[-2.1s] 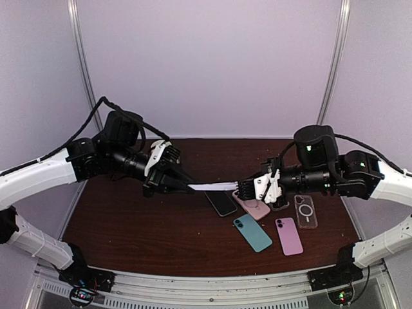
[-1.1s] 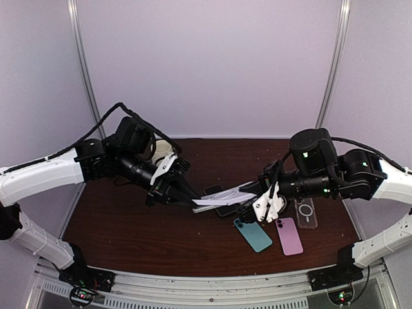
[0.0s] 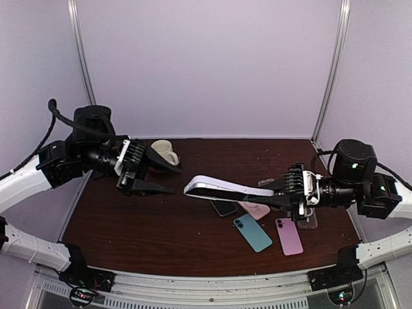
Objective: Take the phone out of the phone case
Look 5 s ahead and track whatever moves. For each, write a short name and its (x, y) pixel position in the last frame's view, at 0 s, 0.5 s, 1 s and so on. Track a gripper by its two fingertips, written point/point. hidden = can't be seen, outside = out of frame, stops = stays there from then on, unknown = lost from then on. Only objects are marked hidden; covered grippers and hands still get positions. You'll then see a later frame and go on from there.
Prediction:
light blue phone: (228, 195) (222, 200) (220, 200) (218, 198) (216, 199) (214, 202) (213, 207) (213, 213) (213, 217) (214, 226) (219, 219)
lavender phone case: (229, 190) (222, 194) (221, 194) (219, 193) (216, 194) (214, 198) (214, 203) (214, 209) (214, 213) (215, 221) (220, 211)
robot's left gripper: (181, 174)/(176, 191) (185, 189)/(179, 201) (186, 194)/(181, 204) (185, 198)/(182, 204) (182, 203)/(179, 209) (182, 209)/(178, 214) (181, 215)/(177, 220) (181, 220)/(177, 225) (180, 223)/(177, 228) (179, 228)/(176, 232) (190, 215)/(184, 225)
robot's right gripper: (249, 198)/(249, 193) (242, 203)/(242, 198) (240, 202)/(240, 198) (239, 200)/(239, 196) (237, 200)/(235, 196) (238, 204)/(236, 200) (237, 209)/(235, 206) (237, 215)/(235, 211) (237, 219)/(235, 215) (237, 229)/(235, 226) (244, 227)/(242, 223)

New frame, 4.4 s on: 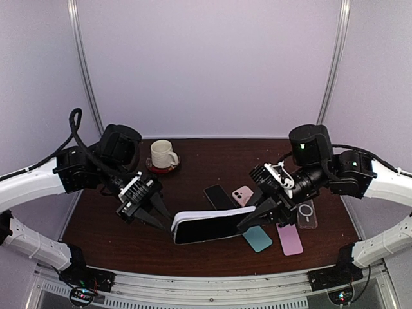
light blue phone: (214, 227) (219, 220) (220, 210) (233, 184) (235, 185) (233, 190) (228, 197) (225, 195) (219, 202) (206, 217) (199, 224)
lavender phone case: (214, 222) (219, 212) (222, 201) (234, 179) (235, 181) (234, 186) (229, 191) (226, 189) (220, 197) (206, 213) (200, 220)
robot's left gripper: (179, 227)/(176, 231) (187, 220)/(181, 228) (205, 194)/(202, 205) (185, 154)/(187, 165) (181, 178)/(179, 191) (190, 190)/(186, 205) (194, 192)/(190, 206) (197, 192)/(196, 196) (196, 194)/(195, 196) (183, 211)/(182, 212) (177, 217)/(177, 218)
robot's right gripper: (237, 227)/(235, 224) (242, 229)/(240, 225) (241, 214)/(241, 211) (250, 191)/(250, 188) (260, 186)/(261, 182) (251, 197)/(251, 194) (247, 203)/(247, 199) (242, 203)/(242, 199) (247, 217)/(250, 178) (236, 233)/(233, 193) (212, 247)/(207, 212)

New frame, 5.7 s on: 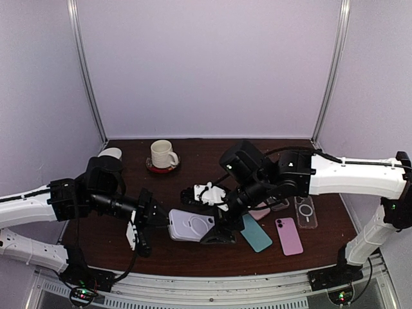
light blue phone: (194, 227) (194, 228) (194, 230) (195, 232) (195, 234) (196, 235) (196, 235) (190, 220) (176, 204) (160, 202) (153, 204)
lavender phone case: (195, 225) (195, 226) (194, 228) (196, 230) (197, 231) (198, 232) (200, 230) (217, 225) (231, 217) (216, 231) (201, 248)
robot's left gripper: (176, 221)/(175, 222) (176, 222)/(175, 223) (176, 223)/(175, 224) (176, 225)/(175, 226) (176, 226)/(175, 227) (176, 227)/(175, 228) (176, 226)/(176, 227) (176, 218)/(175, 219) (155, 198)/(154, 200) (141, 197)/(141, 198) (142, 201)/(142, 202)
robot's right gripper: (202, 242)/(200, 210) (200, 244)/(198, 214) (201, 247)/(198, 222) (203, 250)/(199, 225) (208, 253)/(203, 226) (213, 254)/(210, 229) (215, 251)/(212, 230) (220, 243)/(218, 221) (239, 238)/(250, 223) (206, 237)/(226, 226) (215, 232)/(239, 219)

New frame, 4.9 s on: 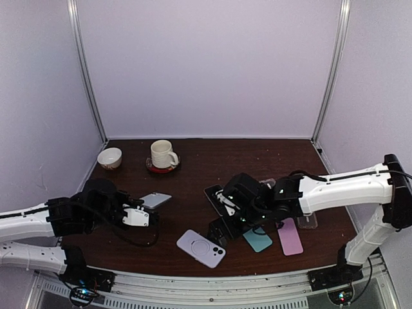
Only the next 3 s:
light blue phone: (151, 202) (159, 208) (166, 209) (170, 210) stops
robot's left gripper: (141, 201)/(141, 202) (151, 204)/(151, 205) (161, 209)/(160, 215) (163, 213)/(161, 226) (154, 188)/(157, 216) (99, 161)/(120, 177) (88, 169)/(110, 174)
robot's right gripper: (208, 236)/(232, 224) (234, 227)/(258, 214) (250, 221)/(273, 208) (259, 219)/(283, 207) (271, 210)/(295, 199) (303, 169)/(329, 165) (315, 170)/(339, 172)

